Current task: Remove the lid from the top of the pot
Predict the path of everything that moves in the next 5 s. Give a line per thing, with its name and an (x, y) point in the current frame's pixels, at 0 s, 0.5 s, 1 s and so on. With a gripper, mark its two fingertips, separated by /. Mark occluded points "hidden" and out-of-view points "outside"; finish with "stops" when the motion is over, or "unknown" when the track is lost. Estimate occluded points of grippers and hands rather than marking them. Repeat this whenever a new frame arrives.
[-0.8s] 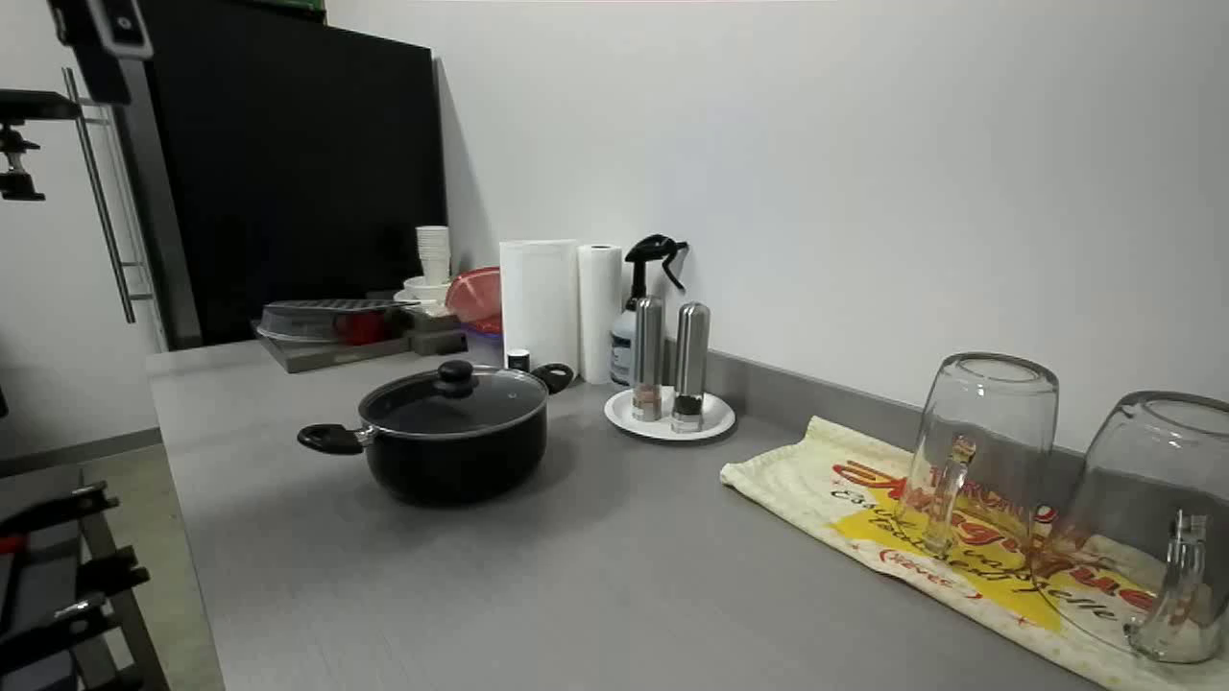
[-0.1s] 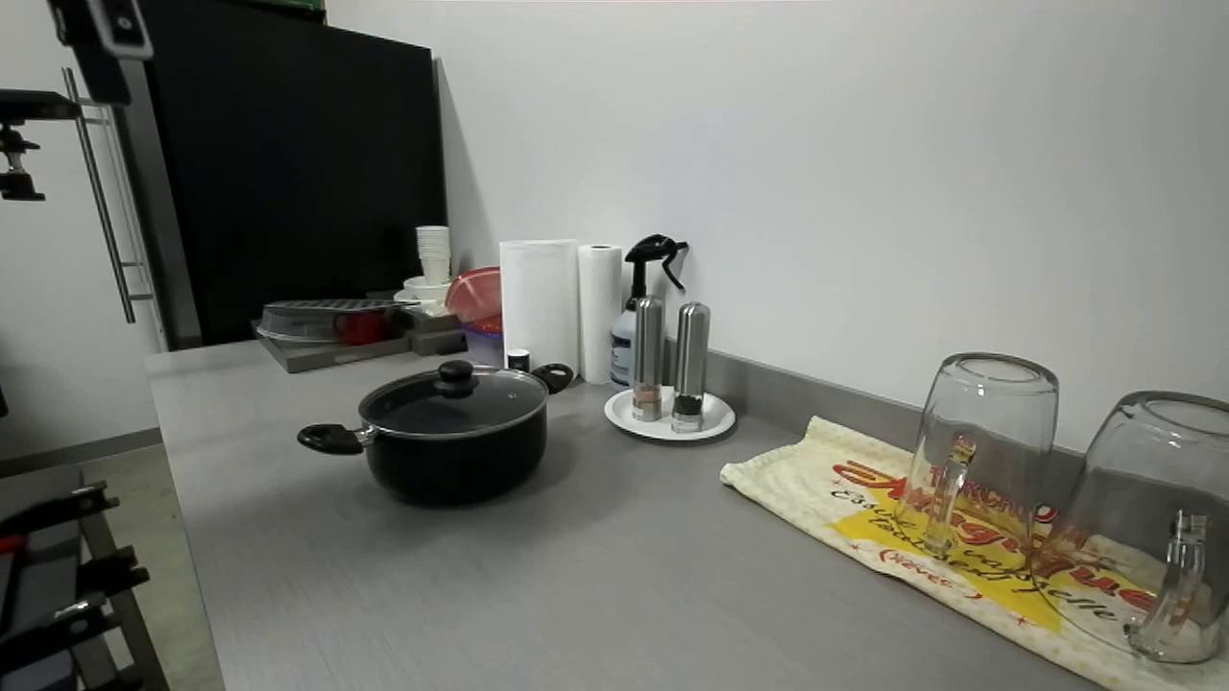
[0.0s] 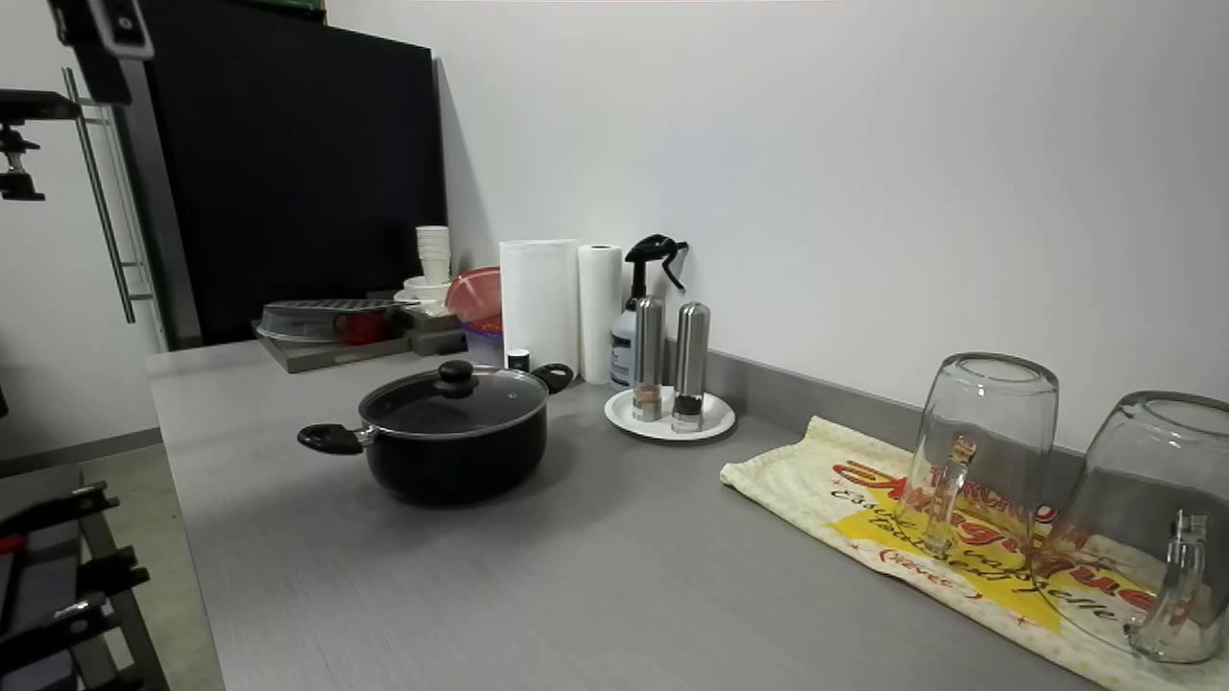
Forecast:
gripper: (129, 54)/(114, 99) (297, 74)/(268, 106) (432, 150)/(395, 161) (491, 250)/(454, 250) (478, 324)/(443, 318) (462, 343)/(428, 336) (465, 349)/(430, 343) (472, 358)/(438, 351) (472, 369)/(438, 361) (466, 379)/(448, 375) (474, 365)/(456, 361)

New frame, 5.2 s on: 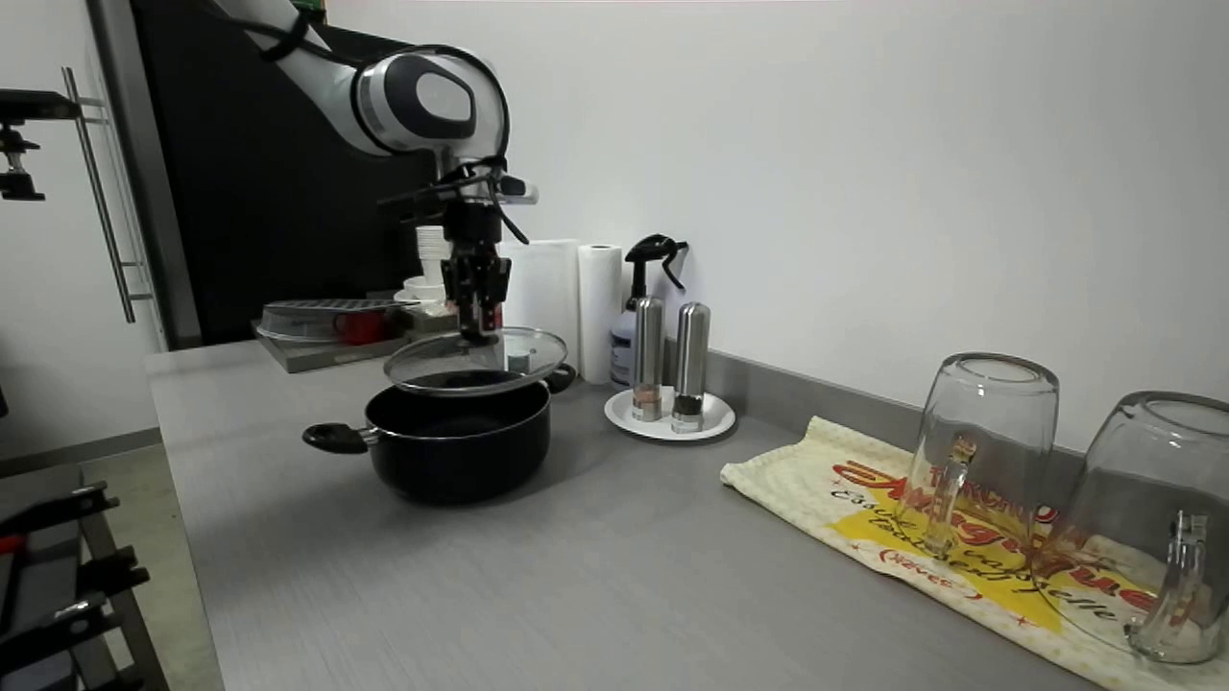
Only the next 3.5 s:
glass lid with black knob: (474, 359) (453, 305) (376, 303) (334, 326) (324, 356) (314, 387) (312, 400) (313, 403)
gripper: (487, 335)/(469, 333) (474, 275)/(455, 276) (390, 272)/(370, 273) (313, 313)/(293, 313) (296, 357)/(277, 358) (318, 374)/(299, 375) (325, 379)/(307, 379) (327, 379)/(301, 381)

